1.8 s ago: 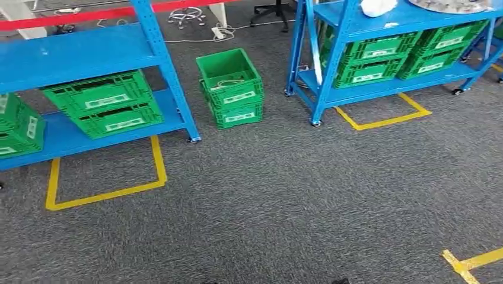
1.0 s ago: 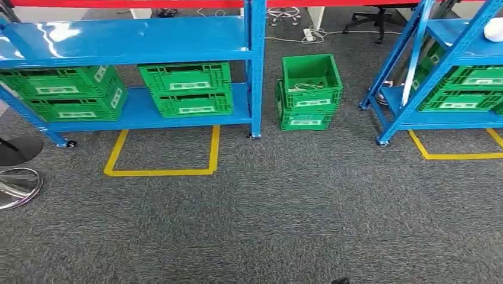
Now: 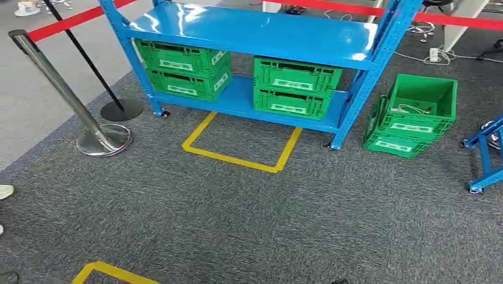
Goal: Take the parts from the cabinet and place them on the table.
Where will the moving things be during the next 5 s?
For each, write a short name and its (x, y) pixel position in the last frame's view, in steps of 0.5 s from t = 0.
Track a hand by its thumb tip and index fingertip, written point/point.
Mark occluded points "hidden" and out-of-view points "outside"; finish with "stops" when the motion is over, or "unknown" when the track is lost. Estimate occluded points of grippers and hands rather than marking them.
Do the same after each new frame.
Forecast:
human hand on the left: outside outside outside (31, 79)/(23, 82) (81, 68)/(74, 71) (144, 54)/(138, 57) (195, 48)/(190, 51) (228, 45)/(223, 47) (236, 47)/(231, 49) (235, 56)/(230, 58) (217, 68)/(212, 71)
human hand on the right: outside outside (71, 56)/(72, 56) (129, 40)/(130, 42) (192, 33)/(192, 36) (253, 28)/(251, 32) (306, 30)/(304, 33) (340, 32)/(338, 35) (348, 37)/(346, 39) (349, 45)/(346, 47) (339, 53)/(336, 55)

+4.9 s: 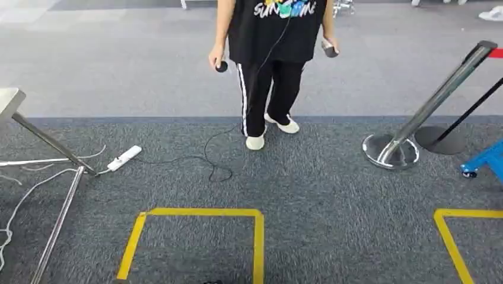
human hand on the left: (218, 67)/(213, 69) (213, 75)/(209, 77) (212, 77)/(207, 79) (214, 72)/(209, 74) (217, 72)/(211, 74) (234, 73)/(228, 75) (268, 75)/(262, 76) (329, 81)/(322, 82) (368, 88)/(362, 88) (398, 97)/(392, 97) (428, 108)/(419, 109)
human hand on the right: (338, 52)/(335, 53) (344, 59)/(340, 60) (350, 62)/(346, 64) (352, 62)/(349, 64) (354, 62)/(350, 64) (372, 66)/(368, 68) (410, 75)/(406, 78) (468, 95)/(463, 96) outside outside outside

